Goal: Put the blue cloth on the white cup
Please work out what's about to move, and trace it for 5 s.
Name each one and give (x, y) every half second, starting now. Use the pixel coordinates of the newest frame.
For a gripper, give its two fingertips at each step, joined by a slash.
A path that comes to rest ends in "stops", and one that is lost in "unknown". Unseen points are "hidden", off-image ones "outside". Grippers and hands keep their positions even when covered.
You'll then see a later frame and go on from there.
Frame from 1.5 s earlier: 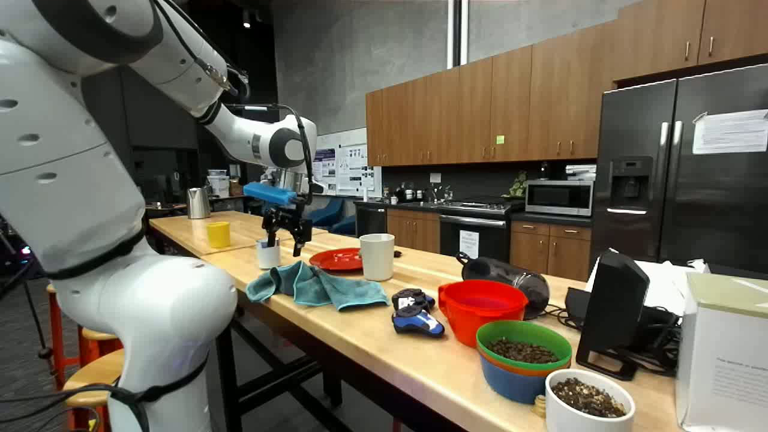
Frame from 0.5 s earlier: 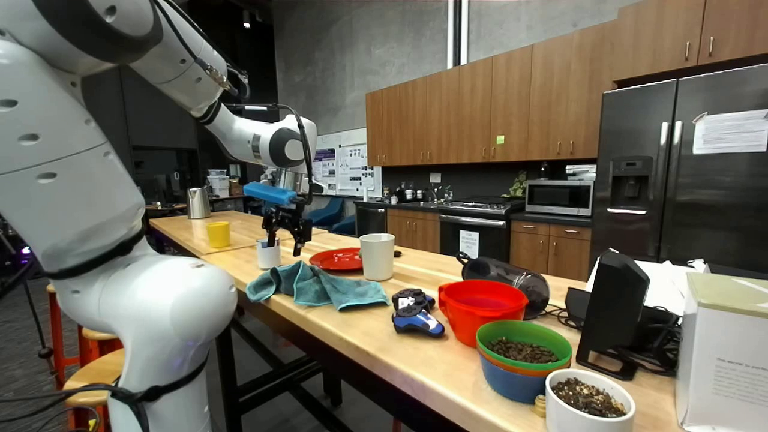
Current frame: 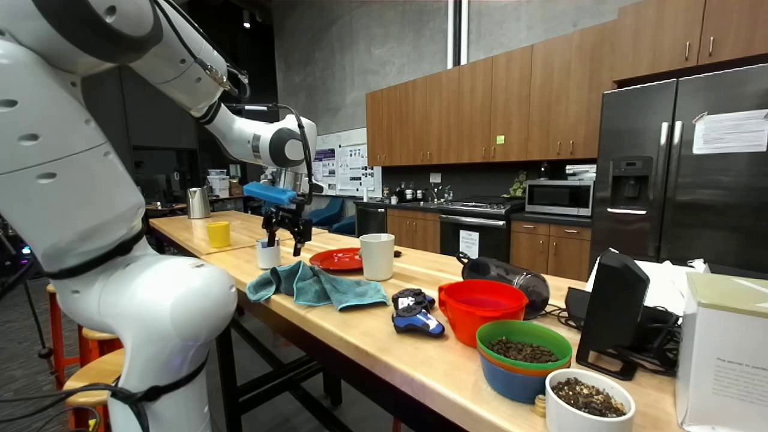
gripper: (295, 257)/(271, 248) (295, 257)/(271, 248) (295, 257)/(271, 248) (294, 259)/(271, 250) (292, 264)/(268, 255) (283, 275)/(258, 268) (275, 285)/(251, 279) (270, 285)/(262, 283) (278, 280)/(276, 280) (297, 272)/(295, 272) (309, 269)/(308, 268)

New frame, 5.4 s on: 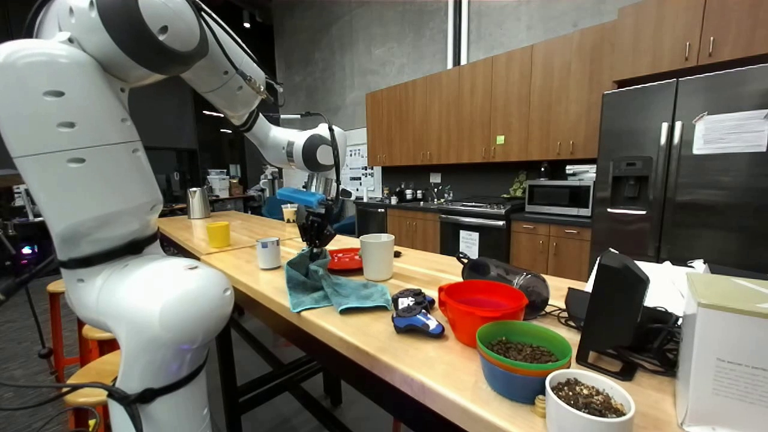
gripper: (312, 261)/(310, 261) (317, 247)/(315, 246) (317, 244)/(316, 244) (321, 232)/(320, 231) (318, 231)/(314, 230) (314, 242)/(299, 237) (316, 241)/(297, 235) (316, 241)/(297, 235) (313, 246)/(291, 239) (306, 251)/(283, 244) (287, 268)/(263, 262)

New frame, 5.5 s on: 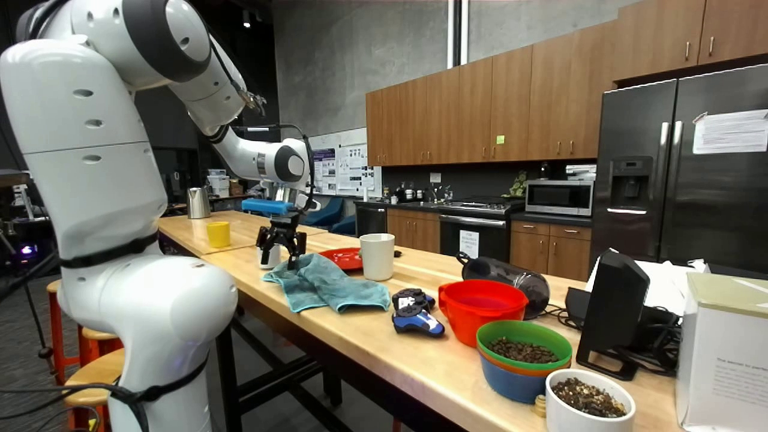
blue cloth: (325, 283) (325, 283) (325, 283) (325, 283) (325, 283) (327, 282) (335, 263) (345, 249) (355, 236) (372, 227) (377, 216)
gripper: (289, 270)/(265, 265) (294, 276)/(268, 273) (298, 276)/(271, 275) (296, 279)/(269, 278) (294, 280)/(276, 280) (309, 263)/(308, 263) (347, 221)/(346, 221) (365, 202)/(364, 202) (379, 196)/(378, 196) (396, 183)/(396, 183) (389, 163)/(388, 163)

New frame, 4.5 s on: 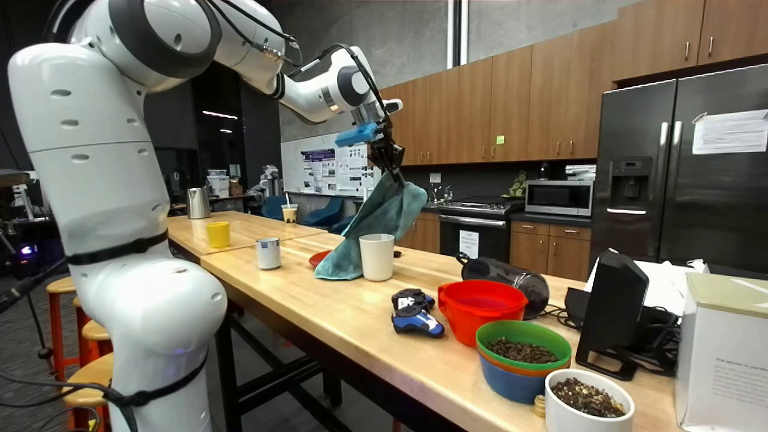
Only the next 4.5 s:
blue cloth: (373, 227) (376, 216) (369, 213) (373, 216) (369, 230) (366, 244) (368, 252) (369, 269) stops
gripper: (397, 182)/(396, 182) (387, 161)/(387, 161) (373, 153)/(372, 153) (380, 165)/(379, 165) (377, 192)/(377, 192) (369, 219)/(362, 219) (371, 215)/(353, 216) (365, 202)/(342, 201) (352, 195)/(329, 192) (331, 201)/(307, 195)

